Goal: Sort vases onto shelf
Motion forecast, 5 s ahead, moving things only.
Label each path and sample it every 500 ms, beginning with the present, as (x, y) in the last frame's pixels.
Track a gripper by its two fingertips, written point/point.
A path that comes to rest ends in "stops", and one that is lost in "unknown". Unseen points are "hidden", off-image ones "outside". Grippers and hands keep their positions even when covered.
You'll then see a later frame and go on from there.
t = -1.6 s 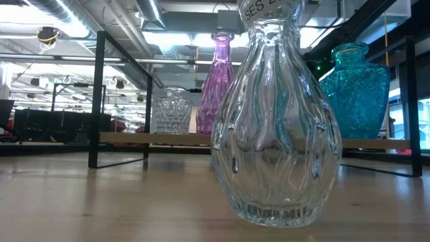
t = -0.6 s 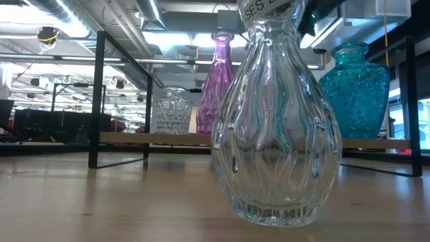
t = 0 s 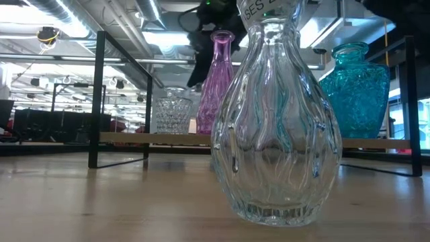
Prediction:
clear square textured vase: (173, 112) (160, 110) (146, 108) (145, 107) (143, 107) (143, 107) (143, 107) (143, 107) (145, 107) (147, 107) (150, 107)
robot's left gripper: outside outside outside outside outside (93, 22)/(93, 22) (57, 92)/(57, 92) (86, 113)/(86, 113) (102, 105)/(102, 105) (122, 101)/(122, 101) (128, 97)/(128, 97)
robot's right gripper: (191, 88)/(194, 90) (181, 98)/(184, 100) (169, 91)/(173, 94) (165, 99)/(169, 102) (162, 96)/(166, 101) (158, 93)/(167, 102) (159, 63)/(168, 75) (186, 14)/(191, 28) (197, 15)/(202, 26) stops

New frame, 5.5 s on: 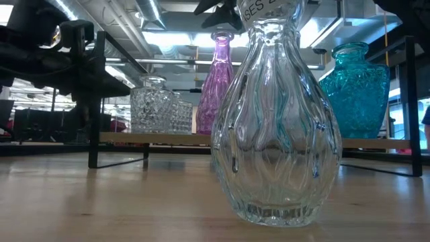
clear square textured vase: (152, 107) (153, 107) (154, 107) (160, 107) (165, 107) stops
robot's left gripper: (131, 94)/(131, 94) (133, 95)/(133, 95) (132, 102)/(132, 102) (144, 103)/(144, 103) (148, 104)/(148, 104) (128, 126)/(128, 126) (88, 48)/(88, 48) outside outside outside outside
robot's right gripper: (197, 17)/(203, 28) (197, 18)/(203, 29) (197, 19)/(203, 29) (198, 20)/(204, 30) (200, 23)/(206, 33) (249, 4)/(250, 18) outside/(270, 3) stops

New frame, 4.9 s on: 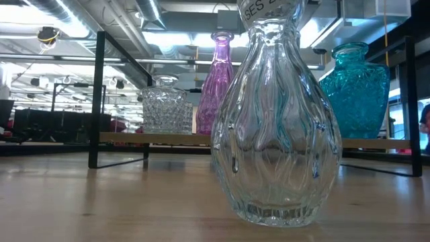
small teal vase: hidden hidden hidden (23, 92) (66, 45) hidden (236, 1) (257, 16) (281, 61) (293, 90) (300, 100)
robot's left gripper: outside outside outside (21, 86)/(21, 85) (64, 6)/(64, 6) outside outside outside (271, 37)/(271, 37) (281, 73)/(281, 73) (292, 81)/(292, 81)
robot's right gripper: outside/(270, 1) outside/(270, 1) outside/(270, 1) outside/(270, 1) outside/(269, 1) outside outside outside/(310, 10) (314, 10)/(317, 21) (316, 14)/(320, 25) (316, 15)/(321, 26)

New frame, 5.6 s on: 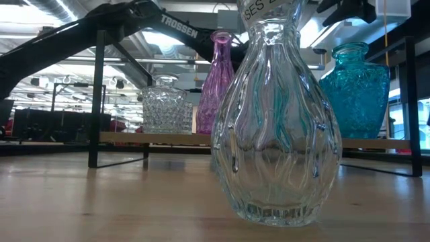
robot's left gripper: (294, 87)/(294, 85) (298, 90)/(298, 87) (297, 90)/(298, 88) (296, 96)/(298, 87) (274, 58)/(275, 51) (222, 34)/(224, 27) (224, 20)/(227, 13) (225, 19)/(227, 12) (225, 17)/(228, 10) (226, 16)/(228, 9) (227, 12)/(230, 5)
robot's right gripper: (318, 18)/(323, 28) (319, 19)/(325, 30) (320, 19)/(325, 30) (320, 18)/(325, 29) (317, 17)/(319, 31) (301, 82)/(301, 87) (290, 92)/(290, 96) (297, 99)/(297, 103) (302, 103)/(303, 106) (304, 102)/(306, 104) (295, 71)/(299, 80)

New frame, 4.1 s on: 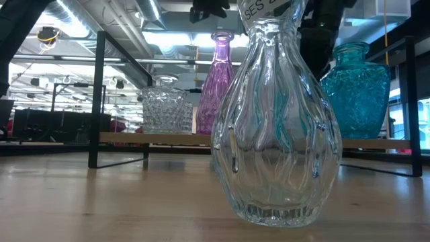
clear ribbed bulb vase: (276, 121) (276, 121) (276, 121) (276, 121) (276, 121) (276, 121) (272, 120) (231, 80) (200, 72) (174, 73) (148, 75)
tall pink vase: (220, 89) (220, 89) (220, 89) (220, 89) (220, 89) (220, 89) (220, 89) (220, 89) (211, 89) (199, 90) (187, 90)
robot's left gripper: (225, 17)/(228, 10) (226, 16)/(228, 9) (223, 7)/outside outside outside outside (165, 13)/outside (172, 6)/outside outside outside outside
robot's right gripper: (304, 104)/(306, 106) (305, 100)/(308, 103) (289, 49)/(292, 62) outside outside outside (280, 21)/(253, 64) (190, 46)/(193, 68) outside/(145, 3) (128, 22)/(136, 27) (127, 47)/(135, 51)

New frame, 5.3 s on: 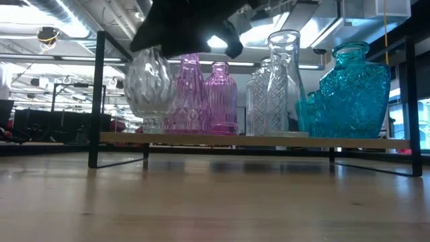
clear ribbed bulb vase: (150, 77) (134, 52) (142, 63) (142, 85) (140, 94) (140, 94) (142, 94) stops
robot's right gripper: (139, 54)/(147, 57) (129, 32)/(137, 37) (135, 43)/(142, 47) (133, 63)/(141, 66) (133, 74)/(144, 79) (134, 74)/(146, 79) (130, 67)/(143, 73) (125, 54)/(149, 64) (130, 25)/(155, 35) (188, 27)/(201, 32) (178, 38)/(190, 48)

